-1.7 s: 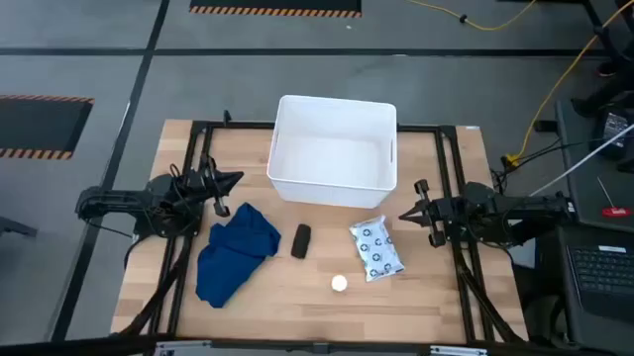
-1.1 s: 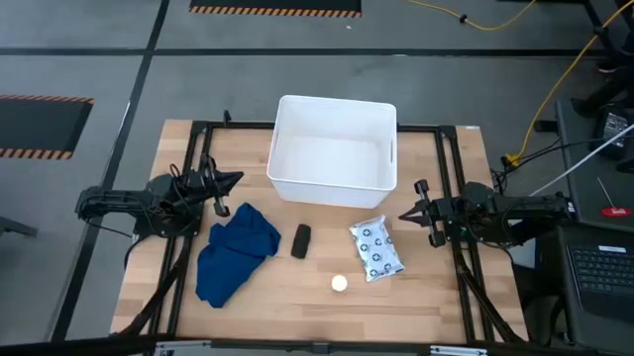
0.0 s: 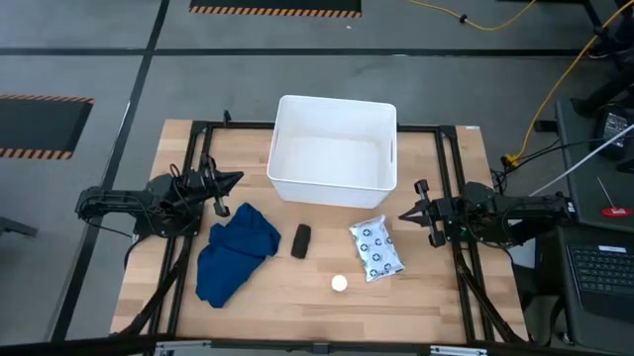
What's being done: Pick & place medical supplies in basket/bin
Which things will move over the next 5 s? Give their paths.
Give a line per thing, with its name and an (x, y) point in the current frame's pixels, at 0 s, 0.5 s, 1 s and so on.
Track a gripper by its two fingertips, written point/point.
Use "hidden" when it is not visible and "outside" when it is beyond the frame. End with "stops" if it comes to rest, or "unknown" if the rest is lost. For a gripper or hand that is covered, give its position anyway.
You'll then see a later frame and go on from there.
robot's left gripper: (244, 173)/(244, 173) (243, 173)/(244, 173) (244, 173)/(244, 173) (243, 173)/(244, 173) (244, 173)/(244, 173) (243, 173)/(244, 173) (243, 173)/(244, 173) (244, 173)/(244, 173) (243, 173)/(244, 173) (243, 172)/(243, 173) (247, 191)/(247, 191)
robot's right gripper: (400, 219)/(400, 218) (400, 219)/(400, 218) (400, 219)/(400, 218) (400, 219)/(400, 218) (400, 219)/(400, 218) (400, 219)/(400, 218) (400, 219)/(400, 218) (400, 219)/(400, 218) (399, 217)/(399, 216) (397, 207)/(397, 206) (400, 208)/(400, 208)

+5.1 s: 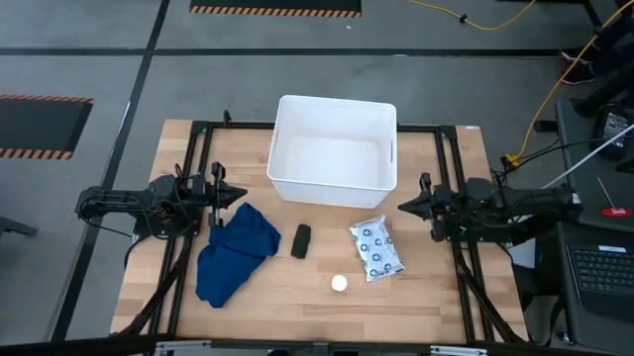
robot's right gripper: (398, 209)/(398, 209) (397, 229)/(397, 229) (404, 239)/(404, 239) (412, 257)/(412, 257) (416, 263)/(417, 263) (416, 264)/(416, 262) (414, 269)/(415, 259) (413, 272)/(418, 256) (407, 274)/(412, 260) (402, 272)/(407, 259) (400, 272)/(405, 259)

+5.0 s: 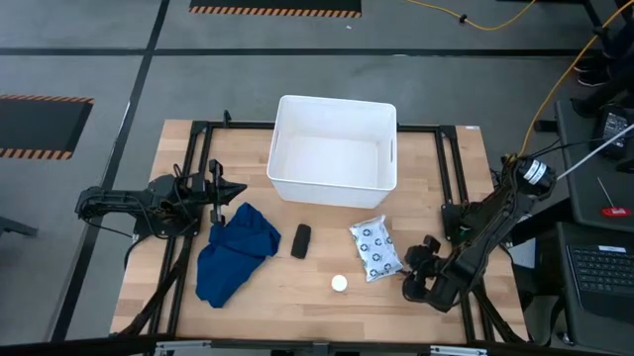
white patterned packet: (376, 248) (376, 248) (375, 247) (370, 246) (366, 245) (361, 243) (349, 226) (341, 196) (333, 160) (328, 142) (325, 137)
robot's right gripper: (400, 272)/(405, 259) (395, 269)/(401, 257) (397, 265)/(399, 262) (397, 264)/(397, 264) (396, 252)/(396, 252) (389, 243)/(389, 243) (377, 216)/(377, 216) (373, 181)/(373, 181) (364, 150)/(364, 150) (362, 132)/(362, 132) (353, 126)/(353, 126)

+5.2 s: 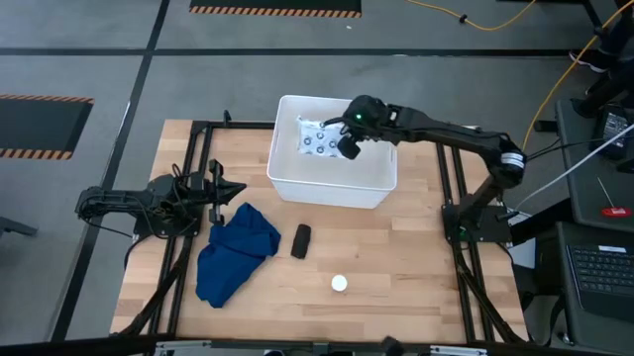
white patterned packet: (324, 138) (318, 143) (314, 148) stops
robot's left gripper: (246, 185)/(246, 185) (247, 186)/(247, 186) (247, 186)/(247, 186) (247, 186)/(247, 186) (247, 186)/(247, 186) (247, 186)/(247, 186) (247, 185)/(247, 186) (248, 188)/(248, 189) (241, 183)/(241, 183) (250, 185)/(250, 186) (238, 208)/(238, 208)
robot's right gripper: (349, 127)/(349, 127) (340, 131)/(340, 131) (337, 140)/(337, 140) (336, 139)/(336, 139) (335, 142)/(336, 141) (332, 139)/(335, 134) (330, 129)/(334, 123) (336, 128)/(336, 128) (352, 142)/(352, 142) (349, 166)/(349, 166) (350, 169)/(350, 168)

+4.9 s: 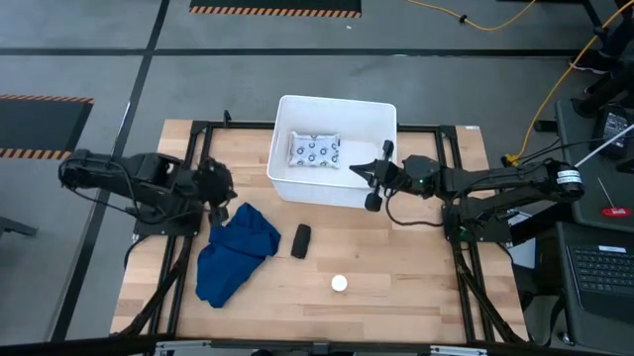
robot's left gripper: (238, 197)/(238, 197) (231, 222)/(231, 223) (224, 207)/(229, 218) (222, 202)/(227, 216) (222, 204)/(226, 220) (220, 200)/(227, 225) (216, 208)/(226, 229) (214, 215)/(225, 236) (219, 222)/(230, 244) (213, 223)/(224, 245) (224, 237)/(233, 257)

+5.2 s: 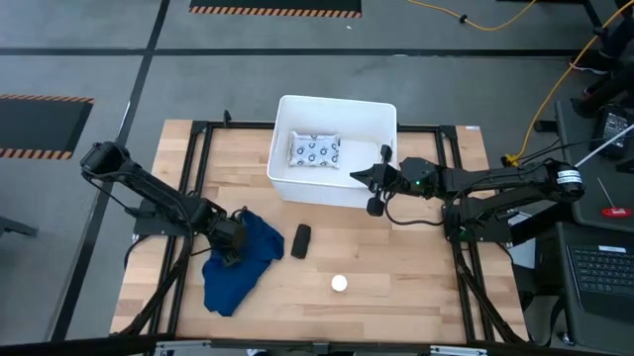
folded blue cloth: (241, 261) (246, 260) (251, 258) (251, 258) (250, 253) (251, 245) (259, 238) (269, 235) (279, 219) (273, 176) (278, 147)
robot's left gripper: (227, 246)/(237, 264) (238, 248)/(248, 264) (241, 247)/(246, 255) (245, 251)/(246, 253) (239, 246)/(240, 248) (243, 239)/(244, 240) (251, 230)/(252, 231) (262, 229)/(262, 230) (268, 211)/(268, 213) (262, 168)/(263, 171) (274, 126)/(275, 129)

